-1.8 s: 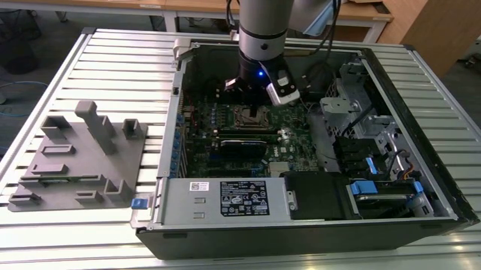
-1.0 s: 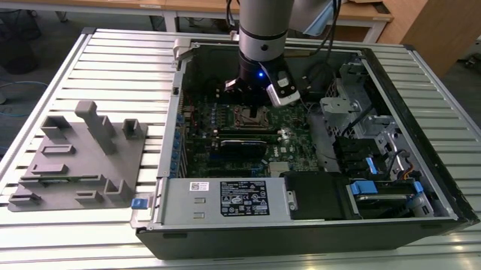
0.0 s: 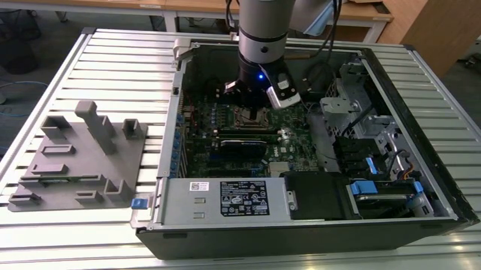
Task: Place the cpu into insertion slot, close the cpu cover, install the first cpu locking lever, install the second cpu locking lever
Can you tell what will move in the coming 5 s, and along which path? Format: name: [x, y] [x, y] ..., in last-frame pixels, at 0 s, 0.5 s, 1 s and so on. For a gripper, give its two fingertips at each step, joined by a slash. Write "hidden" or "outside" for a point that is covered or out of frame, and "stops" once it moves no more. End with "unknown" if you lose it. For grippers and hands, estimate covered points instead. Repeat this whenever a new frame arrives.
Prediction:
gripper: [254, 122]/[254, 122] [253, 123]/[253, 123] [253, 123]/[253, 123] [253, 123]/[253, 123] [253, 123]/[253, 123] [252, 124]/[252, 124] [252, 126]/[251, 126] [251, 127]/[251, 127] [248, 127]/[248, 127] [246, 128]/[246, 128] [245, 130]/[244, 130]

